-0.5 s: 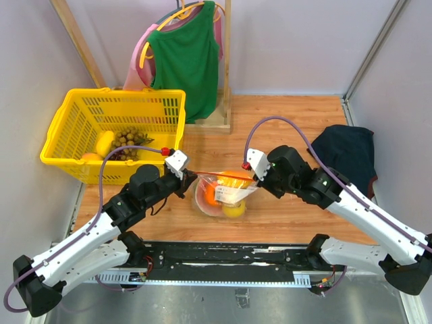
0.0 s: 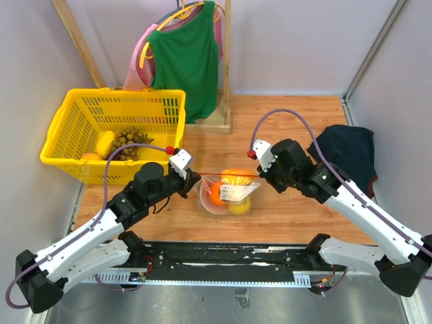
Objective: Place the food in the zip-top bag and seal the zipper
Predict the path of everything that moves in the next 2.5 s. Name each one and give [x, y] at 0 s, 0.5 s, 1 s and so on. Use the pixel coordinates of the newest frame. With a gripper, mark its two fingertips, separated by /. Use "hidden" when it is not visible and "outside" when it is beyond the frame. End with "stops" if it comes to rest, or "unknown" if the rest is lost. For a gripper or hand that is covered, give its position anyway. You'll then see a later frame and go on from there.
clear zip-top bag of fruit: [227, 192] [231, 182] [237, 168] [242, 164] stops
robot's left gripper: [200, 176]/[200, 176] [201, 157]/[213, 165] [175, 130]/[201, 140] [138, 131]/[166, 134] [120, 140]/[148, 142] [116, 147]/[144, 149]
robot's right gripper: [269, 180]/[270, 178] [272, 170]/[273, 169] [275, 170]/[276, 169] [276, 178]/[285, 175] [295, 160]/[324, 154] [309, 157]/[340, 156]

